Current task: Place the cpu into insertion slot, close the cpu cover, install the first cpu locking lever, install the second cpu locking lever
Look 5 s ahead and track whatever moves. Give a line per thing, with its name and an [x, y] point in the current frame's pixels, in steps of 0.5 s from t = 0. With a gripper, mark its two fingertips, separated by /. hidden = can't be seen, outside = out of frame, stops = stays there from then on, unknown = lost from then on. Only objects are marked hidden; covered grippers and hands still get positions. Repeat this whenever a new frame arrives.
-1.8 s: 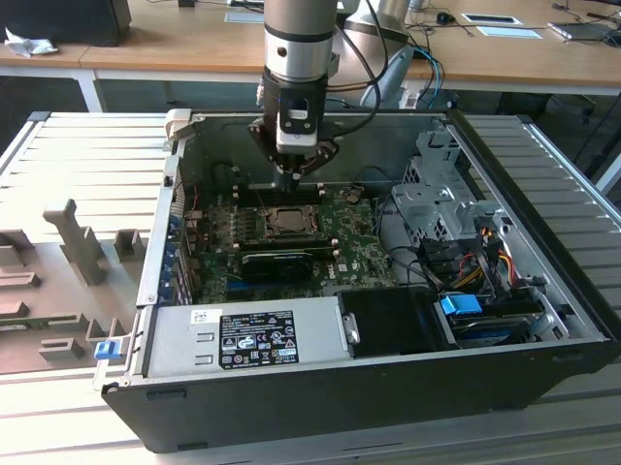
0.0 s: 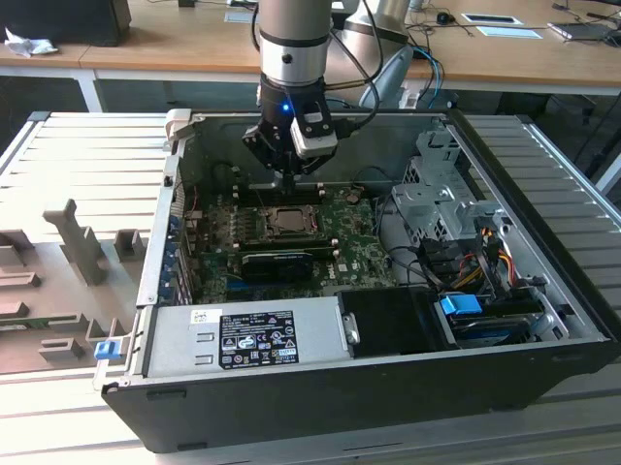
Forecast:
gripper: [291, 200]/[291, 200] [291, 200]/[290, 200] [285, 200]/[284, 200] [278, 201]/[277, 201] [271, 201]/[271, 201] [269, 203]/[269, 203] [264, 203]/[263, 203] [254, 204]/[253, 204] [248, 204]/[247, 204] [247, 205]/[247, 205] [242, 205]/[242, 205]

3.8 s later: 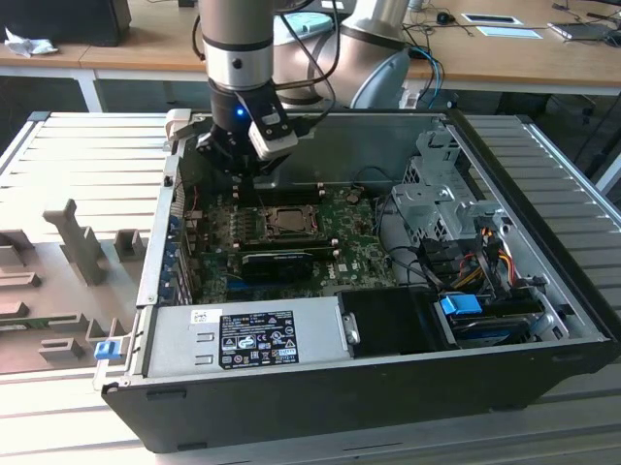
gripper: [249, 204]/[249, 204] [247, 205]/[247, 205] [244, 205]/[244, 205] [241, 205]/[240, 205] [240, 199]/[240, 199] [242, 195]/[242, 195] [247, 192]/[246, 192] [251, 191]/[250, 192] [254, 191]/[253, 191] [256, 191]/[256, 191] [259, 191]/[259, 191]

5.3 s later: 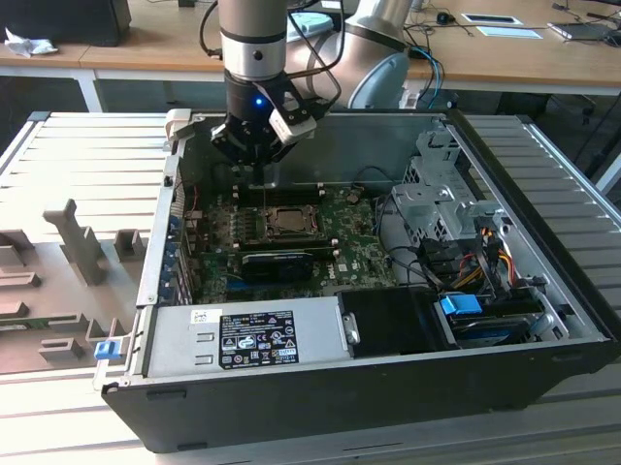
thin metal CPU locking lever: [265, 195] [270, 196] [276, 197] [281, 198] stops
gripper: [260, 191]/[260, 191] [263, 191]/[263, 191] [270, 191]/[269, 191] [274, 192]/[273, 193] [274, 193]/[273, 193] [274, 196]/[273, 196] [277, 196]/[276, 196] [280, 197]/[280, 197] [281, 198]/[280, 198] stops

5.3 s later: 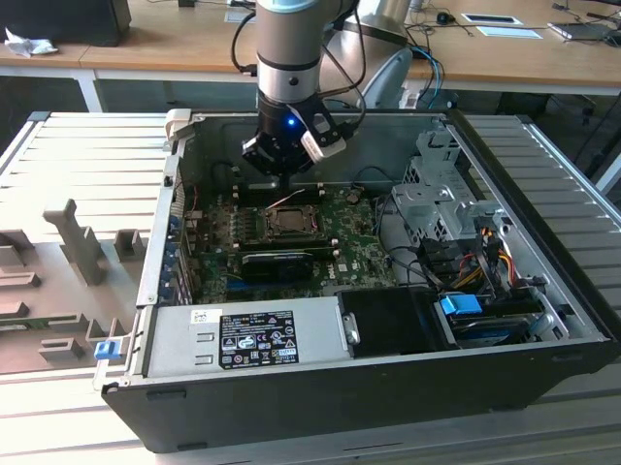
gripper: [286, 198]/[285, 198] [290, 198]/[290, 198] [292, 201]/[292, 201] [295, 202]/[295, 202] [297, 204]/[296, 204] [298, 204]/[298, 204] [299, 206]/[299, 206] [301, 208]/[300, 208] stops

